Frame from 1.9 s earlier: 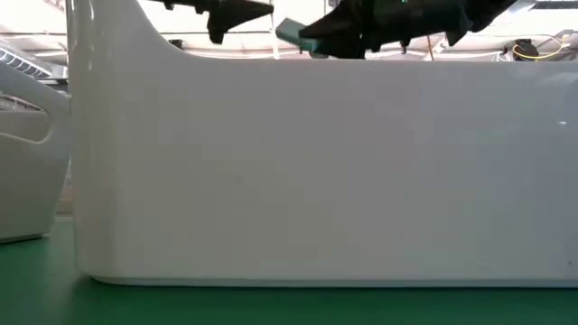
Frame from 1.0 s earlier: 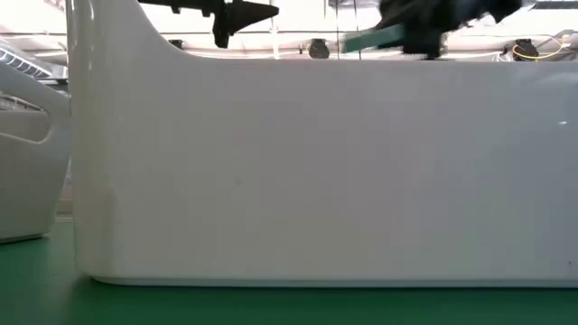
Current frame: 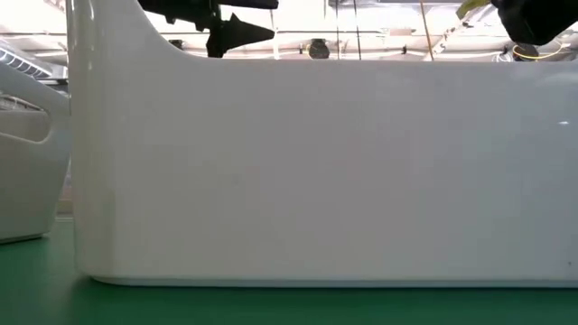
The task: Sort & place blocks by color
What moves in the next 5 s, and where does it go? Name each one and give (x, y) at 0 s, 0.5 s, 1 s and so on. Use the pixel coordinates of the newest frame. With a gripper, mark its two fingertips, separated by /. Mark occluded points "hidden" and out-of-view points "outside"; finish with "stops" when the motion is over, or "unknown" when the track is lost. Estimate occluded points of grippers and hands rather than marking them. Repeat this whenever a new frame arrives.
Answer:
left gripper: (275, 34)/(278, 5) (272, 43)/(276, 14) (263, 58)/(268, 30) (233, 95)/(241, 70) (203, 135)/(213, 112) (182, 170)/(193, 148) (173, 183)/(184, 162) (168, 192)/(179, 170) (164, 196)/(174, 177) (163, 199)/(171, 184) (165, 190)/(172, 177)
right gripper: outside outside outside (379, 0)/(374, 34) (357, 26)/(356, 56) (343, 66)/(353, 94) (346, 82)/(360, 106) stops

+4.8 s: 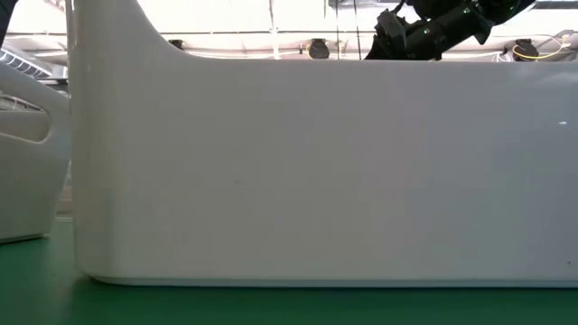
left gripper: (163, 199)/(170, 186) (169, 176)/(176, 163) (211, 110)/(215, 95) (262, 33)/(262, 16) (276, 9)/(275, 0) (280, 0)/(279, 0) (278, 6)/(277, 4) (267, 35)/(269, 26) (257, 65)/(262, 48) (240, 96)/(249, 73) (209, 125)/(221, 102)
right gripper: (348, 86)/(362, 109) (345, 84)/(359, 107) (327, 52)/(337, 71) (305, 13)/(310, 27) (290, 3)/(293, 9) (280, 0)/(282, 0) (280, 0)/(282, 0) outside outside outside outside

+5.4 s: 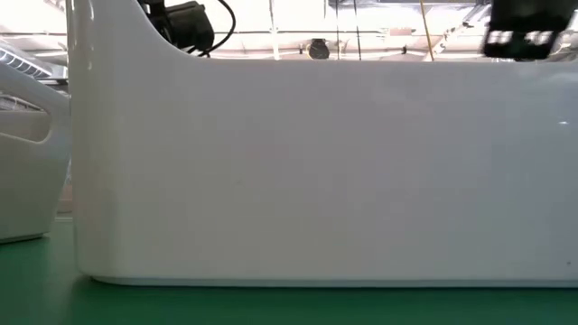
left gripper: (212, 119)/(223, 97) (212, 118)/(223, 96) (197, 144)/(208, 122) (181, 169)/(192, 147) (165, 195)/(177, 173) (165, 200)/(175, 182) (167, 199)/(173, 187) (212, 165)/(219, 153) (262, 119)/(269, 107) (301, 66)/(307, 51) (303, 36)/(308, 20)
right gripper: outside (403, 75)/(413, 103) (384, 88)/(392, 117) (364, 101)/(371, 131) (345, 114)/(350, 144) (345, 114)/(350, 144) (345, 114)/(350, 144) (347, 104)/(350, 136) (345, 82)/(346, 118) (342, 41)/(340, 79) (347, 11)/(341, 50)

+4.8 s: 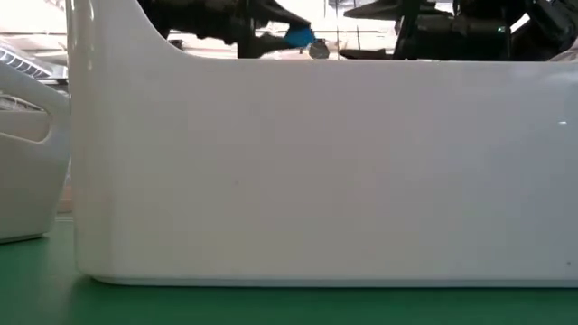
blue block: (300, 37) hidden hidden (267, 20) (282, 4) hidden hidden hidden hidden hidden hidden
left gripper: (305, 44)/(312, 24) (300, 24)/(303, 13) (295, 4)/(295, 2) (291, 45)/(287, 0) (313, 10)/(304, 0) (305, 31)/(305, 18) (290, 66)/(302, 41) (275, 101)/(299, 63) (275, 110)/(295, 79) (264, 103)/(282, 77) (238, 66)/(251, 45)
right gripper: (343, 14)/(339, 52) (354, 7)/(346, 47) (365, 1)/(353, 43) (376, 0)/(359, 39) (376, 0)/(359, 40) (368, 4)/(356, 45) (358, 9)/(351, 51) (349, 14)/(346, 57) (322, 79)/(331, 111) (295, 131)/(311, 154) (287, 167)/(306, 184)

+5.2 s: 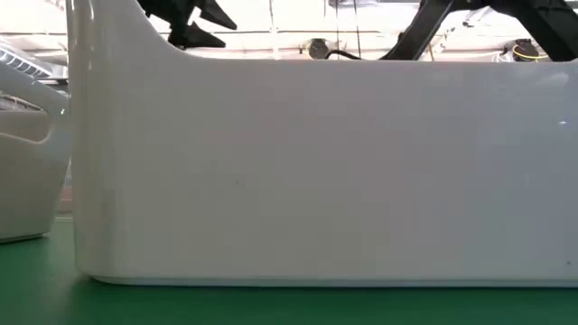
blue block: hidden hidden hidden hidden hidden hidden hidden hidden hidden (269, 32) (338, 11)
left gripper: (226, 45)/(237, 28) (209, 47)/(219, 31) (201, 59)/(212, 44) (199, 60)/(211, 47) (199, 60)/(211, 47) (200, 60)/(211, 46) (202, 58)/(213, 44) (203, 58)/(214, 42) (204, 56)/(215, 37) (206, 51)/(216, 25) (205, 33)/(215, 7)
right gripper: (289, 180)/(309, 194) (302, 192)/(322, 204) (296, 187)/(316, 200) (303, 191)/(323, 204) (300, 195)/(320, 207) (275, 197)/(293, 208) (275, 196)/(286, 206) (269, 173)/(279, 185) (262, 111)/(271, 124) (263, 26)/(269, 42) (328, 7)/(330, 16)

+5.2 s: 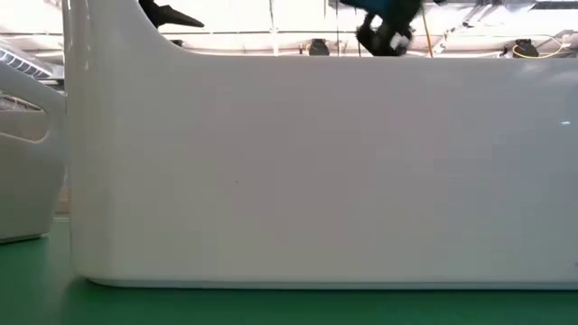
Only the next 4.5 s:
blue block: (366, 2) (404, 11) (405, 17) hidden hidden hidden hidden hidden hidden hidden
left gripper: (204, 25)/(215, 0) (220, 41)/(234, 1) (241, 25)/(246, 0) (245, 22)/(249, 0) (247, 21)/(251, 0) (255, 57)/(266, 33) (255, 126)/(271, 104) (267, 155)/(284, 136) (260, 180)/(279, 163) (245, 196)/(265, 180)
right gripper: (354, 0)/(355, 5) (386, 0)/(379, 32) (385, 5)/(374, 54) (386, 1)/(371, 9) (322, 7)/(320, 55) (314, 83)/(325, 119) (322, 102)/(338, 134) (340, 114)/(357, 144) (348, 118)/(365, 148) (349, 119)/(366, 149)

